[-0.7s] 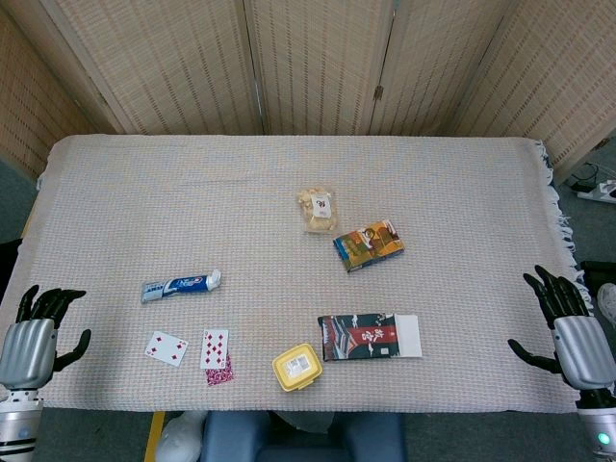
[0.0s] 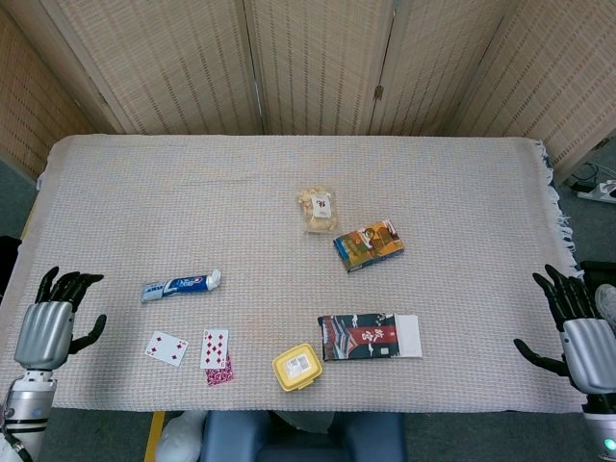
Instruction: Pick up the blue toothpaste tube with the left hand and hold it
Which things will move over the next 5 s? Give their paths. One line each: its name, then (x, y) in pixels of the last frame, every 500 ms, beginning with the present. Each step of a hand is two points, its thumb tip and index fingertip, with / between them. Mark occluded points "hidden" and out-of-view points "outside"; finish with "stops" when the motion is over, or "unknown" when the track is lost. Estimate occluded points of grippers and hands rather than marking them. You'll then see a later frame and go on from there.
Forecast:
blue toothpaste tube: (181, 286) (181, 286) (181, 286) (181, 285) (181, 285) (180, 286) (187, 282) (210, 282) (244, 290) (264, 298) (267, 300)
left robot hand: (103, 317)/(102, 277) (149, 298)/(153, 252) (170, 298)/(178, 252) (171, 295)/(177, 254) (172, 294)/(177, 266) (171, 293)/(174, 273) (175, 292)/(175, 277) (197, 294)/(196, 279) (230, 301)/(231, 285) (249, 308)/(251, 291) (255, 310)/(256, 293)
right robot hand: (516, 341)/(534, 274) (519, 341)/(539, 274) (518, 340)/(537, 274) (516, 339)/(535, 273) (516, 339)/(533, 273) (515, 339)/(532, 274) (511, 340)/(526, 274) (476, 335)/(475, 269) (401, 335)/(377, 284) (349, 337)/(318, 297) (334, 333)/(302, 294)

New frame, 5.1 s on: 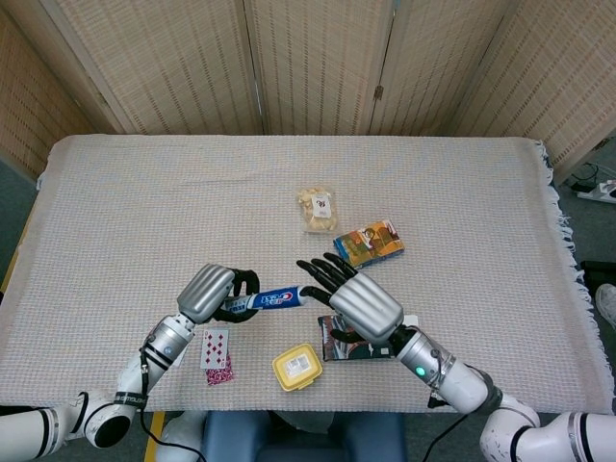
blue toothpaste tube: (268, 300) (268, 298) (268, 295) (275, 300) (281, 303) (282, 305) (282, 307) (280, 306) (277, 301) (255, 291) (229, 281)
left robot hand: (255, 310)/(256, 293) (252, 309)/(254, 293) (252, 307)/(253, 291) (260, 311)/(261, 294) (266, 314)/(266, 297) (268, 315)/(268, 297) (268, 316)/(269, 298) (266, 316)/(267, 298) (263, 313)/(264, 295) (242, 303)/(241, 287) (215, 294)/(213, 279)
right robot hand: (332, 332)/(300, 293) (342, 328)/(314, 288) (340, 331)/(315, 291) (315, 335)/(292, 273) (295, 337)/(273, 261) (284, 336)/(262, 258) (276, 334)/(257, 254) (271, 330)/(255, 249) (274, 326)/(259, 245) (304, 323)/(291, 244) (341, 320)/(329, 244)

